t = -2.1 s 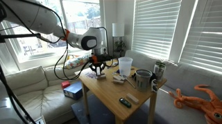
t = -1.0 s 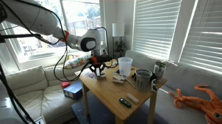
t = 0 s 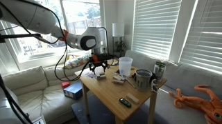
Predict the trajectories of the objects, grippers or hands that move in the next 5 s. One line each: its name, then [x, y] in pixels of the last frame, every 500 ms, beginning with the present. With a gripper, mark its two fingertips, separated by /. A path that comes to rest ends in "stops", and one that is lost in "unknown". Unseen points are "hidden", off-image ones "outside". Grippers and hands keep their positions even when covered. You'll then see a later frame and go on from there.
gripper: [104, 72]/[95, 74] [108, 71]/[97, 72] [111, 75]/[100, 74] [111, 75]/[101, 73] [114, 79]/[106, 74] [115, 83]/[111, 76] [115, 85]/[113, 78] [117, 87]/[115, 79] [118, 86]/[116, 80] [118, 85]/[117, 80] [117, 85]/[116, 82]

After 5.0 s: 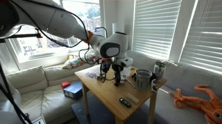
light wooden block: [118, 82] [116, 80] [113, 76] [107, 73] [104, 73] [104, 73] [105, 72] [104, 72] [104, 72] stops
gripper: [117, 85]/[116, 82] [116, 85]/[115, 82] [112, 79]/[111, 77] [107, 76]/[105, 74] [106, 75]/[103, 74] [106, 76]/[103, 75] [108, 74]/[104, 74] [106, 73]/[103, 74] [106, 73]/[102, 74] stops

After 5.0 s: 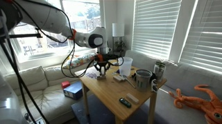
gripper: [105, 74]/[102, 75] [105, 75]/[102, 75] [106, 75]/[100, 75] [109, 72]/[99, 73] [108, 71]/[98, 72] [106, 72]/[95, 73] [106, 74]/[95, 75] [106, 74]/[95, 76] [107, 75]/[96, 76] stops

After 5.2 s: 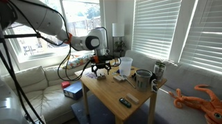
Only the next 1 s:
gripper: [108, 74]/[97, 76] [108, 71]/[97, 73] [105, 65]/[94, 67]

